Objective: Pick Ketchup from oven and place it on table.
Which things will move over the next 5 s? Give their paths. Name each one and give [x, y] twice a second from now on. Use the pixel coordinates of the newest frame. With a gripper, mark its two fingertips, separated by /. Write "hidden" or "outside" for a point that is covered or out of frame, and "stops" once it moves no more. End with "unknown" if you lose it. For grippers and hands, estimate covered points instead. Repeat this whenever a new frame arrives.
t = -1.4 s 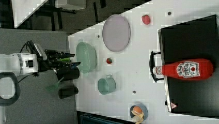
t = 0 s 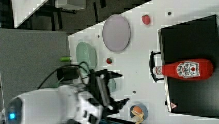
red ketchup bottle: [187, 70] [187, 70] [187, 70] [188, 70] [188, 71] [184, 69] [116, 57] [84, 58] [82, 68] [102, 69] [121, 71]
black robot gripper: [123, 75]/[129, 99] [153, 63]/[157, 88] [174, 57]/[176, 82] [179, 60]/[180, 82] [185, 62]/[185, 82] [179, 59]/[182, 80] [115, 50]/[123, 67] [84, 52]/[94, 66] [82, 63]/[90, 72] [100, 64]/[107, 74] [117, 65]/[124, 76]

